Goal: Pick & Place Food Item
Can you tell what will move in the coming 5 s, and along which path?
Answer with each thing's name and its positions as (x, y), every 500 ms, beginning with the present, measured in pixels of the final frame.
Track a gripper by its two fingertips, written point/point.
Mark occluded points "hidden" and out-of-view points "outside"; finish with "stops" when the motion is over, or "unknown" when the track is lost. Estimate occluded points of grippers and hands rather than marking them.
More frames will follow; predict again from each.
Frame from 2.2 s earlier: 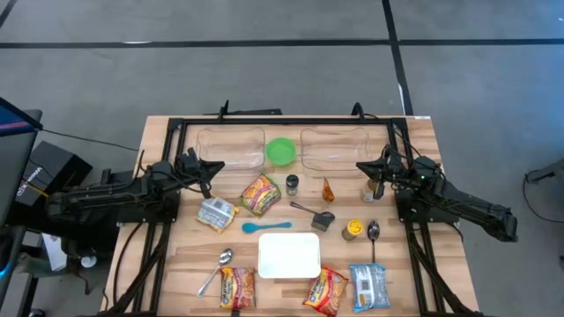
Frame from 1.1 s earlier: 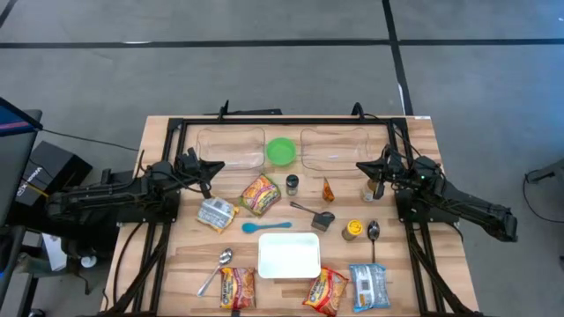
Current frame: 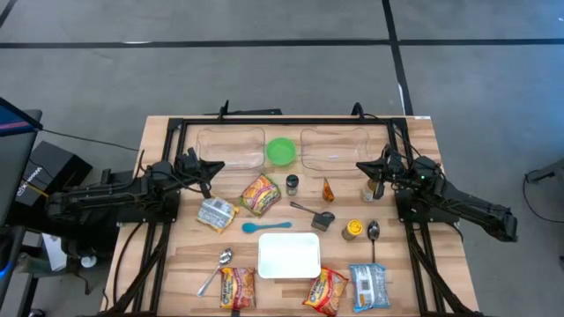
robot's left gripper: (224, 163)/(224, 164) (224, 163)/(224, 164) (224, 163)/(224, 163) (224, 163)/(224, 164) (220, 156)/(221, 157) (208, 146)/(208, 147) (204, 153)/(204, 154) (210, 160)/(209, 161) stops
robot's right gripper: (355, 164)/(356, 164) (355, 164)/(356, 164) (355, 164)/(356, 164) (355, 164)/(356, 164) (355, 164)/(356, 164) (360, 158)/(360, 158) (366, 154)/(366, 153) (362, 160)/(362, 160) (366, 158)/(365, 157) (375, 144)/(375, 144) (372, 153)/(372, 153)

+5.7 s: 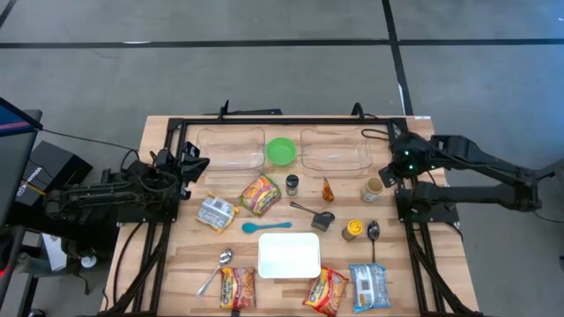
robot's right gripper: (384, 174)/(384, 174) (380, 180)/(380, 180) (375, 185)/(375, 185) (377, 185)/(377, 185) (374, 188)/(378, 183) (367, 189)/(381, 174) (367, 189)/(382, 173) (369, 191)/(384, 176) (365, 193)/(379, 178) (364, 196)/(376, 181) (366, 195)/(376, 182)

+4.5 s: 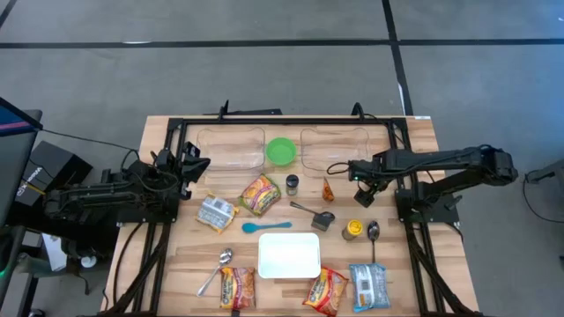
spice jar with tan lid: (372, 189) (372, 189) (372, 189) (372, 189) (368, 189) (354, 187) (344, 170) (342, 145) (348, 134) (351, 137) (355, 140)
robot's right gripper: (364, 196)/(376, 181) (366, 195)/(376, 182) (366, 194)/(375, 183) (368, 195)/(377, 183) (363, 198)/(372, 186) (354, 197)/(361, 183) (345, 174)/(353, 159) (345, 147)/(355, 134) (346, 138)/(357, 127) (344, 148)/(353, 136) (345, 148)/(354, 137)

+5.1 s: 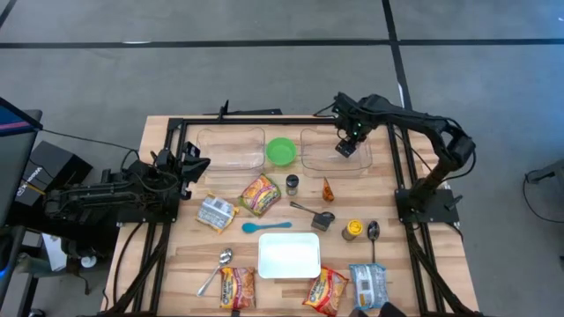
robot's right gripper: (347, 149)/(355, 139) (345, 147)/(353, 136) (346, 151)/(355, 141) (346, 152)/(356, 140) (345, 153)/(356, 139) (345, 152)/(356, 138) (339, 148)/(350, 133) (344, 142)/(354, 130) (350, 143)/(356, 134) (344, 143)/(345, 141) (338, 150)/(339, 150)

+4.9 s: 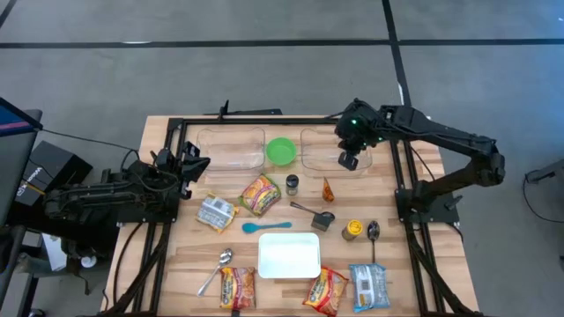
robot's right gripper: (338, 147)/(338, 146) (341, 169)/(341, 168) (344, 196)/(344, 195) (341, 196)/(341, 196) (327, 195)/(327, 195) (326, 171)/(326, 171) (338, 167)/(338, 167) (336, 174)/(336, 174) (330, 179)/(331, 177) (325, 179)/(331, 173) (326, 184)/(332, 177)

